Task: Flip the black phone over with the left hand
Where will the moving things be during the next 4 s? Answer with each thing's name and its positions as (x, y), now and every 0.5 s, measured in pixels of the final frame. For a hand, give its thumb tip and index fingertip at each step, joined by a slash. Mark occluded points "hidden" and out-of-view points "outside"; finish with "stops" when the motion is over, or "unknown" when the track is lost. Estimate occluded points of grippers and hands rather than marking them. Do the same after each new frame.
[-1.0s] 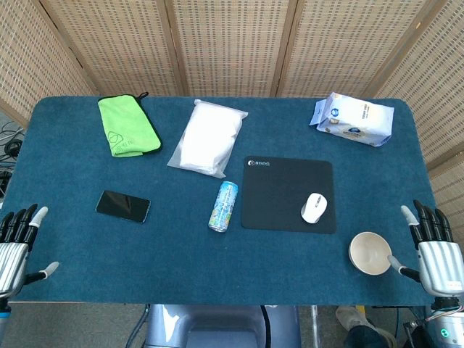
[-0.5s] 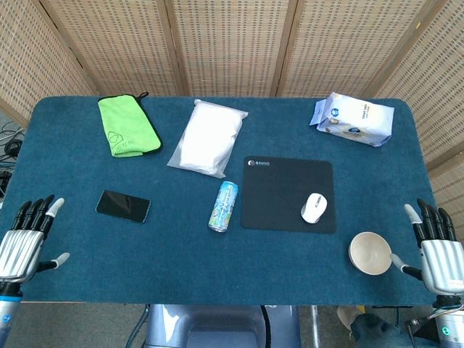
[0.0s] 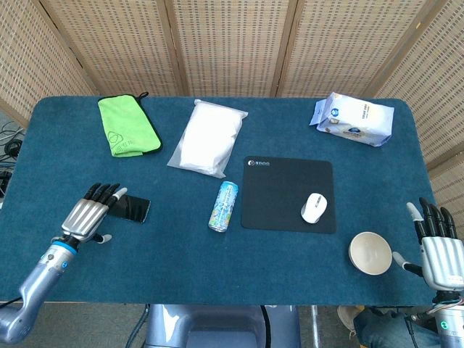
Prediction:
black phone with light blue back: (123, 207) (123, 207) (123, 207) (123, 207) (130, 208) (146, 212) (157, 212) (145, 212) (131, 216)
left robot hand: (110, 236)/(125, 189) (123, 226)/(138, 185) (133, 226)/(147, 192) (136, 226)/(149, 199) (142, 226)/(153, 199) (157, 230)/(168, 200) (161, 227)/(168, 196) (142, 222)/(142, 183) (123, 222)/(116, 170)

